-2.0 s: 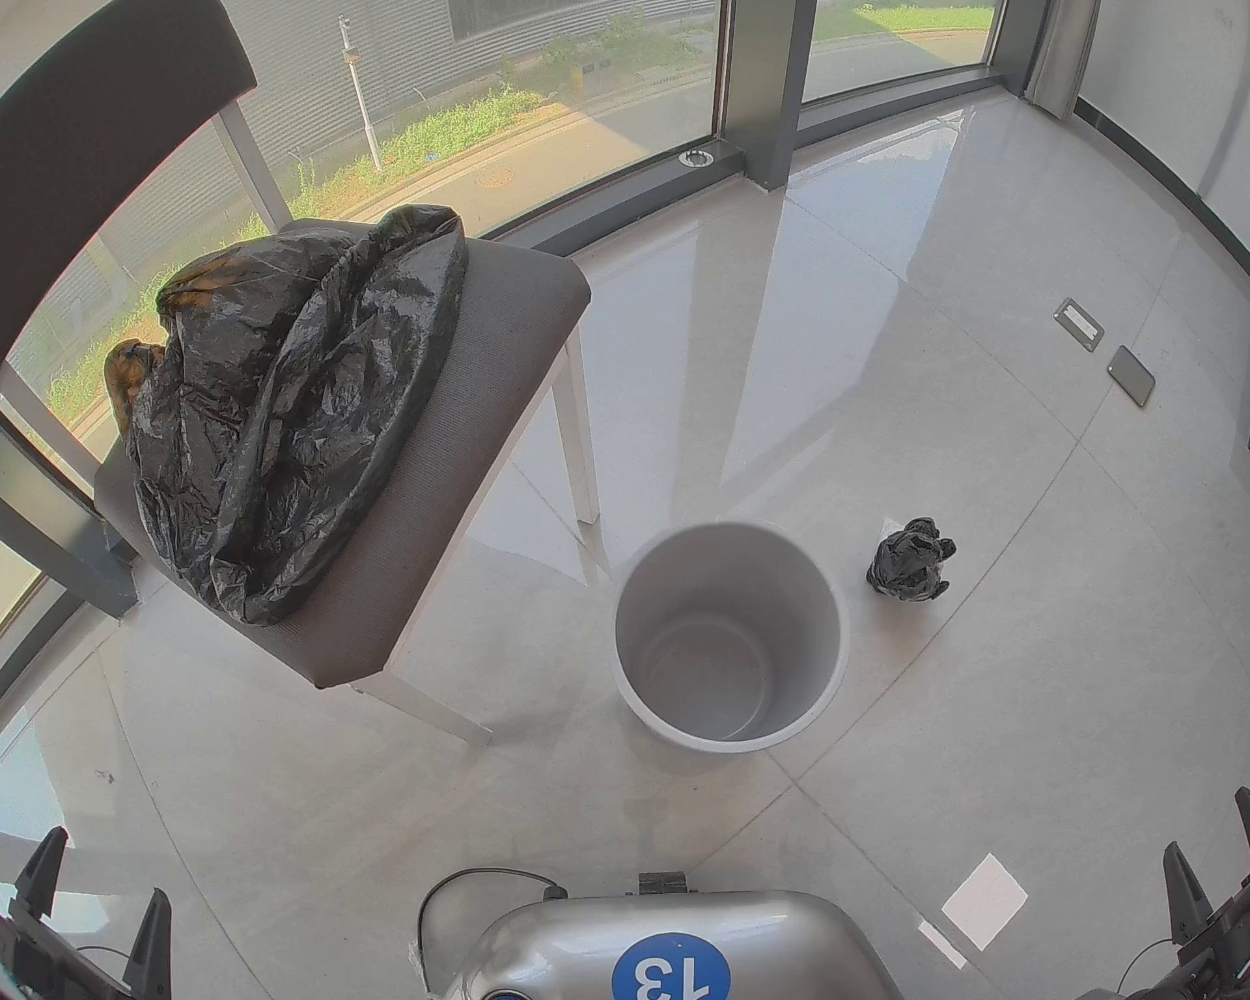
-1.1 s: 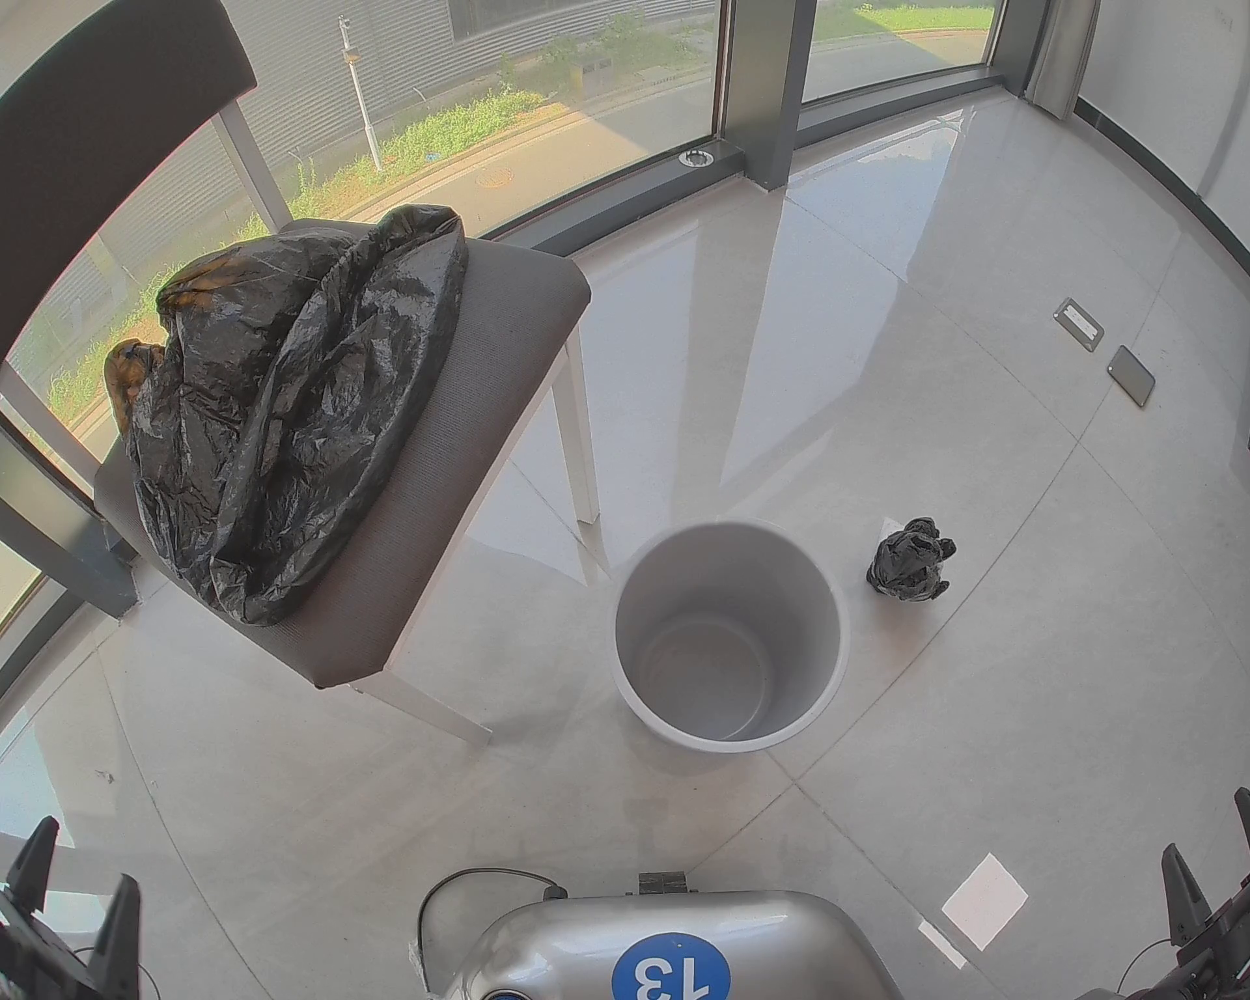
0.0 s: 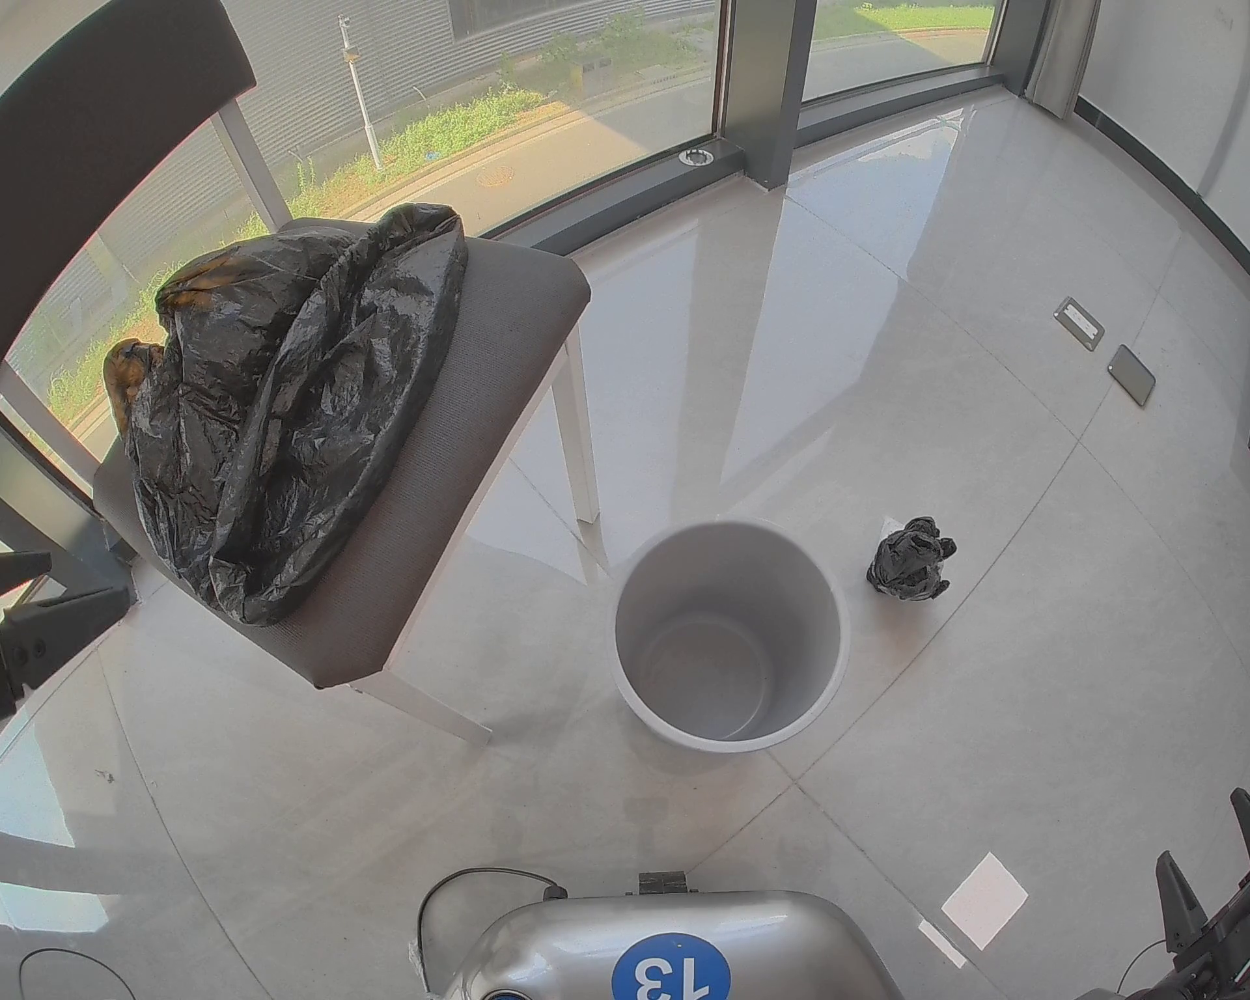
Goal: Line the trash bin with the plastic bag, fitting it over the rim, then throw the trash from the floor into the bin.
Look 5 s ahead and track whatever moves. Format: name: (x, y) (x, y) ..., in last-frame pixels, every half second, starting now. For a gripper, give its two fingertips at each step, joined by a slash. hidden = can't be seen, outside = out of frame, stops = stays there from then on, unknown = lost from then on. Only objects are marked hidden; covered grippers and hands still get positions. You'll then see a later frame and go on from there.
black plastic bag: (289, 400) (289, 400) (289, 400) (289, 400) (289, 397) (273, 417) (266, 422) (341, 448) (436, 481) (519, 533) (557, 620)
gray padded chair: (303, 391) (303, 391) (303, 391) (303, 391) (303, 391) (306, 370) (307, 359) stops
robot's left gripper: (56, 565)/(131, 607) (111, 511)/(193, 478) (178, 585)/(273, 539) (200, 595)/(296, 550) (238, 570)/(242, 568) (203, 589)/(207, 587) (219, 581)/(223, 580) (296, 490)/(300, 494) (474, 451)/(479, 460) (621, 455)/(626, 466) (678, 521)/(682, 534)
robot's right gripper: (1169, 850)/(1236, 794) (1169, 851)/(1236, 794) (1168, 851)/(1235, 794) (1169, 851)/(1235, 794) (1169, 850)/(1236, 794) (1171, 848)/(1236, 794) (1169, 850)/(1236, 794) (1154, 873)/(1224, 798) (1142, 897)/(1207, 809) (1138, 913)/(1199, 815) (1135, 895)/(1198, 812)

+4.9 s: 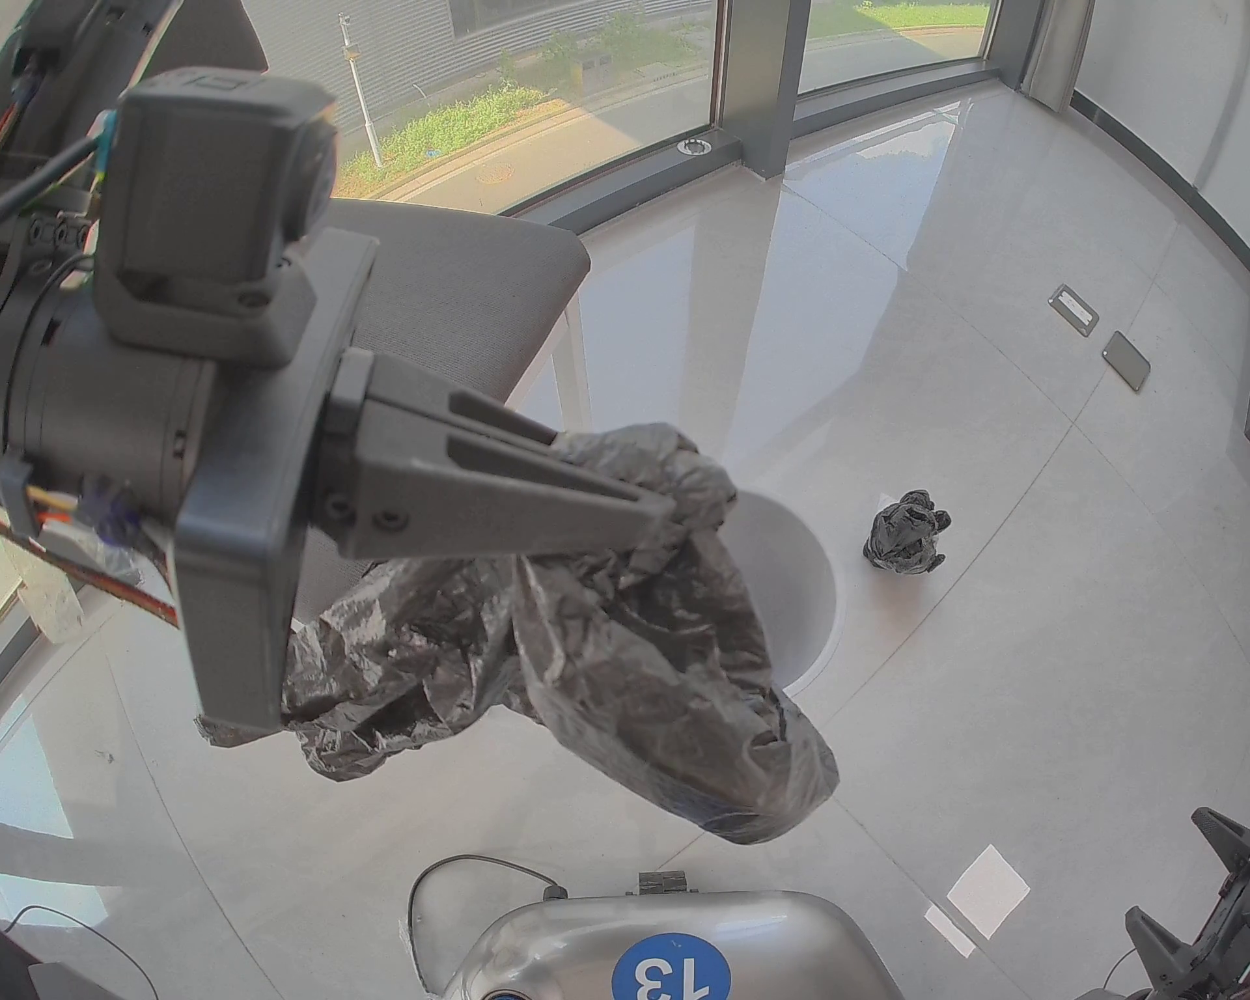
black plastic bag: (547, 633) (596, 570) (620, 520) (644, 470) (663, 434) (657, 453) (639, 449) (597, 396) (623, 373) (642, 416) (705, 462)
robot's left gripper: (665, 530)/(668, 543) (720, 491)/(724, 504) (747, 394)/(752, 406) (838, 265)/(847, 275) (921, 232)/(933, 242) (910, 299)/(921, 309) (867, 195)/(879, 202) (868, 96)/(881, 101) (901, 97)/(914, 102) (913, 118)/(927, 123) (842, 189)/(853, 194)
robot's right gripper: (1138, 905)/(1198, 814) (1177, 812)/(1221, 745) (1052, 671)/(1107, 663) (894, 465)/(954, 518) (794, 548)/(861, 602) (841, 609)/(893, 664) (849, 703)/(898, 732) (774, 639)/(833, 673) (724, 568)/(787, 614) (756, 623)/(760, 626) (887, 617)/(890, 617)

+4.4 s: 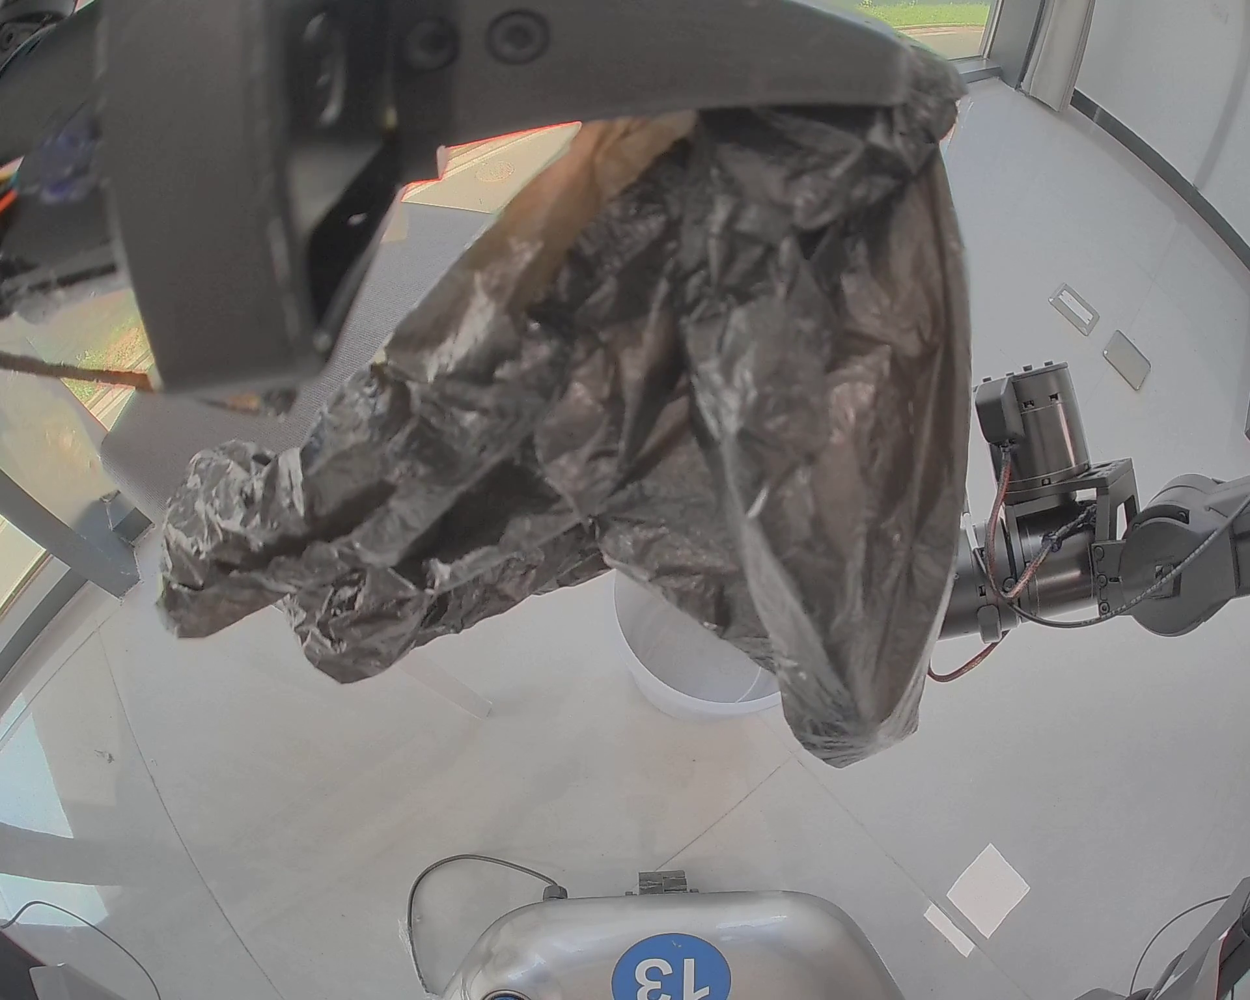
black plastic bag: (629, 406) (693, 453) (756, 500) (820, 547) (827, 612) (859, 618) (846, 611) (848, 540) (840, 512) (839, 530) (854, 540)
robot's left gripper: (913, 112)/(926, 117) (865, 176)/(876, 181) (824, 327)/(832, 330) (810, 337)/(818, 338) (754, 457)/(761, 459) (731, 568)/(736, 569) (676, 618)/(681, 620) (786, 356)/(793, 356) (762, 410)/(768, 411) (779, 399)/(784, 399) (804, 414)/(809, 415)
robot's right gripper: (750, 620)/(762, 627) (837, 629)/(840, 630) (1019, 562)/(1021, 562) (1037, 614)/(1039, 611) (1040, 624)/(1043, 620) (1058, 550)/(1060, 546) (1057, 545)/(1060, 541) (1056, 551)/(1059, 547) (1026, 565)/(1028, 562) (1003, 550)/(1005, 546) (1008, 543)/(1010, 539)

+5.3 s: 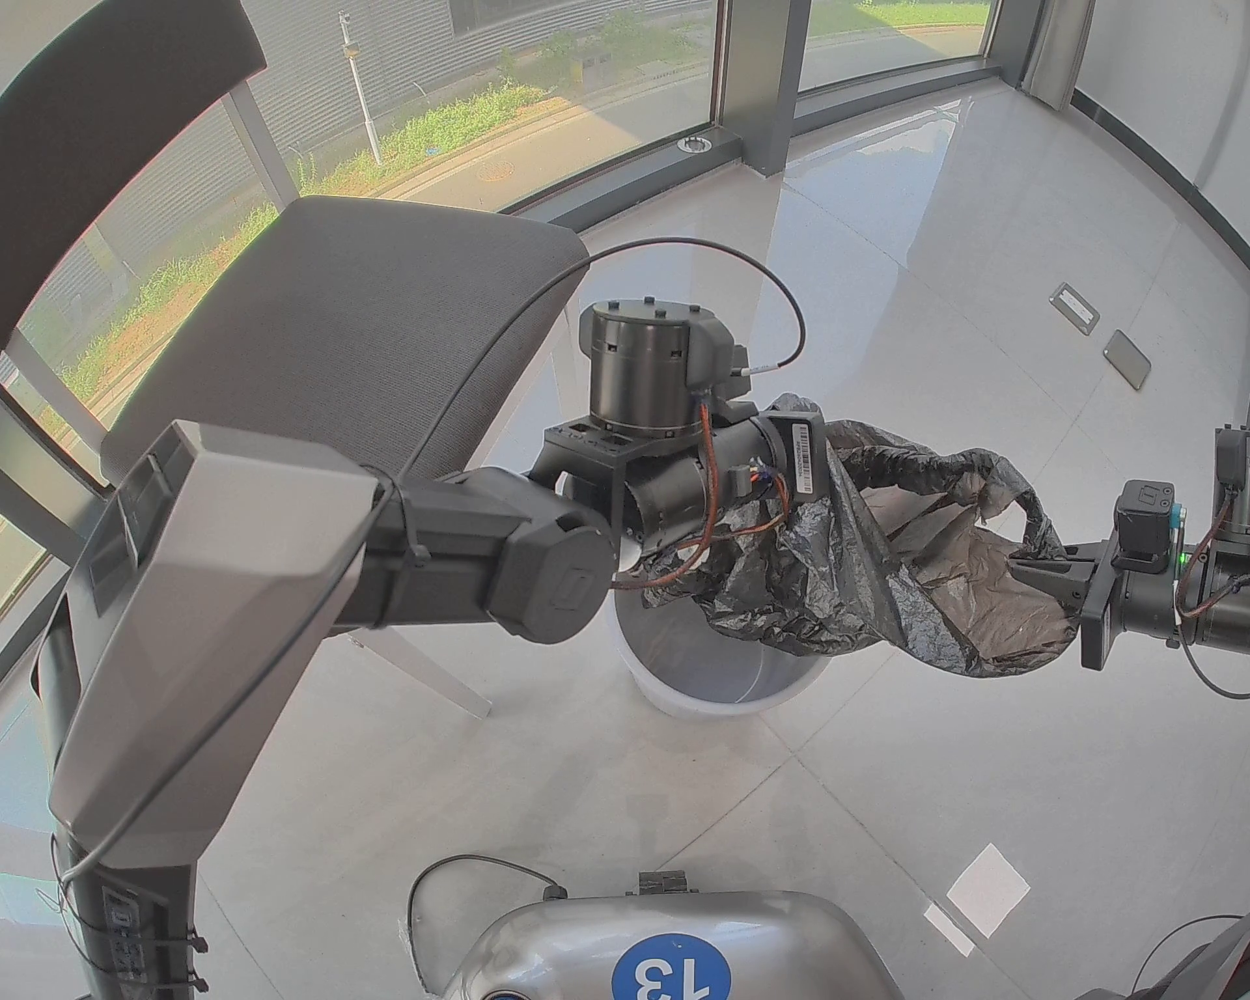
black plastic bag: (863, 547) (826, 531) (789, 515) (770, 532) (768, 562) (747, 546) (759, 553) (768, 573) (755, 589) (746, 592) (742, 595)
robot's left gripper: (807, 439)/(812, 440) (720, 479)/(725, 479) (676, 448)/(681, 448) (669, 491)/(673, 491) (643, 528)/(647, 528) (639, 469)/(643, 469) (655, 490)/(660, 490) (659, 555)/(664, 556) (648, 599)/(653, 600) (628, 589)/(633, 590) (597, 577)/(646, 586)
robot's right gripper: (1010, 566)/(1012, 561) (971, 547)/(974, 544) (922, 488)/(924, 485) (886, 525)/(889, 523) (898, 600)/(900, 597) (864, 620)/(866, 617) (870, 640)/(907, 586) (867, 626)/(912, 558) (860, 609)/(906, 538) (852, 587)/(898, 514) (848, 584)/(894, 511)

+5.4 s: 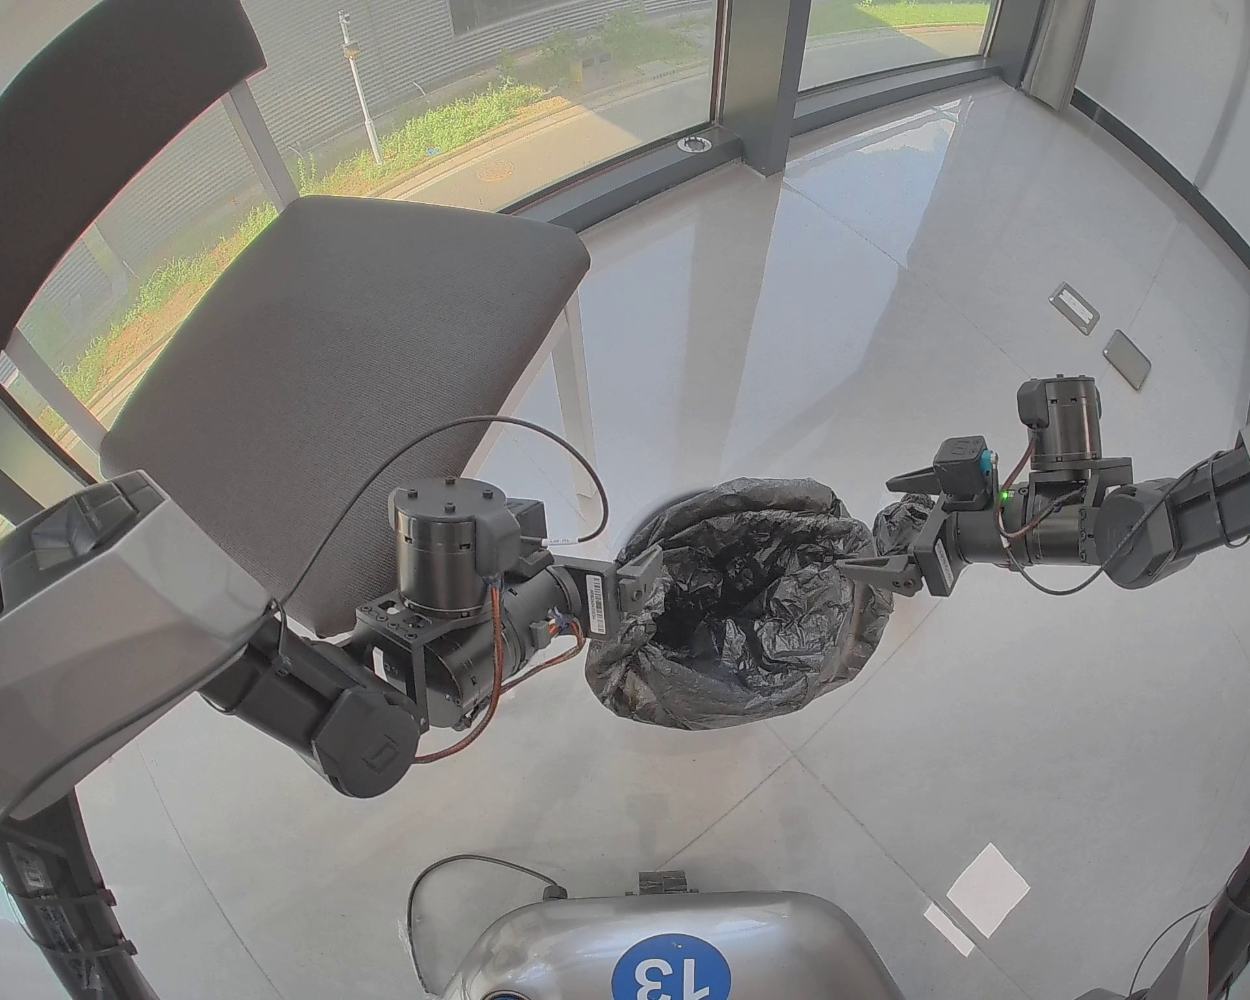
black plastic bag: (740, 605) (740, 605) (740, 605) (740, 604) (739, 596) (745, 578) (747, 583) (747, 594) (748, 605) stops
robot's left gripper: (549, 552)/(656, 568) (531, 495)/(643, 512) (522, 461)/(639, 475) (508, 458)/(623, 470) (501, 461)/(617, 473) (491, 475)/(608, 490) (493, 483)/(612, 501) (558, 529)/(678, 567) (565, 555)/(683, 595) (562, 548)/(681, 591) (616, 569)/(728, 627)
robot's right gripper: (841, 564)/(888, 490) (812, 540)/(855, 460) (794, 554)/(834, 476) (793, 520)/(801, 505) (791, 454)/(793, 451) (786, 409)/(788, 405) (763, 443)/(814, 371) (850, 468)/(900, 399) (842, 404)/(897, 333) (812, 420)/(866, 348) (971, 546)/(1022, 459)

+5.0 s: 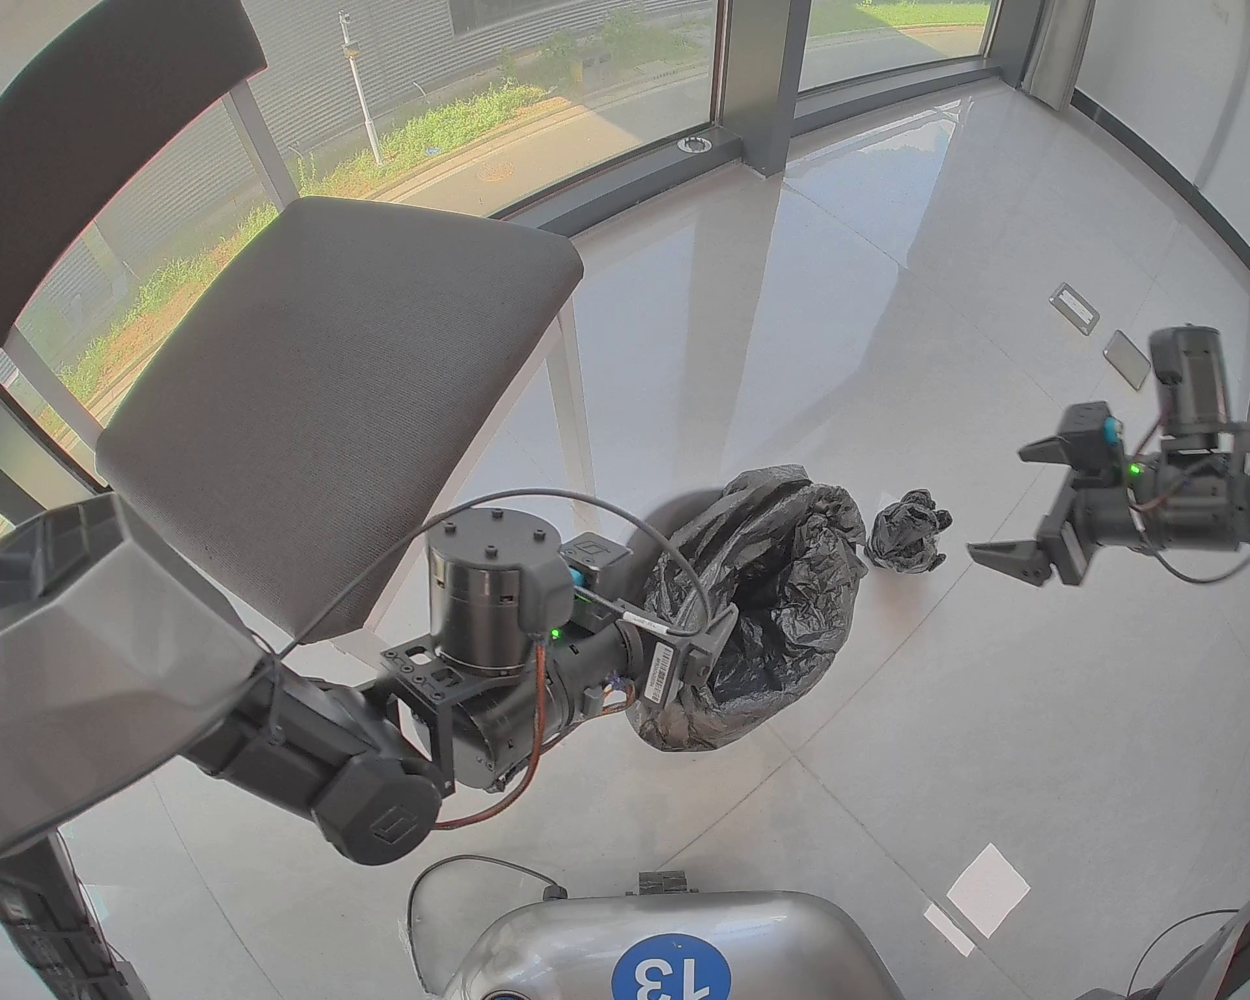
black plastic bag: (748, 607) (748, 607) (748, 607) (745, 606) (727, 588) (720, 582) (723, 593) stops
robot's left gripper: (616, 569)/(728, 627) (651, 595)/(748, 645) (654, 610)/(746, 657) (691, 632)/(695, 634) (580, 544)/(584, 545) (563, 528)/(567, 529) (498, 509)/(596, 526) (485, 503)/(585, 520) (473, 472)/(579, 488) (540, 487)/(654, 512) (563, 440)/(697, 466)
robot's right gripper: (971, 546)/(1022, 459) (1083, 602)/(1140, 507) (1092, 603)/(1148, 507) (1096, 603)/(1153, 507) (1097, 609)/(1155, 512) (1095, 621)/(1152, 523) (1096, 610)/(1153, 513) (1068, 554)/(1123, 460) (920, 503)/(970, 422) (897, 530)/(946, 451) (910, 543)/(959, 461)

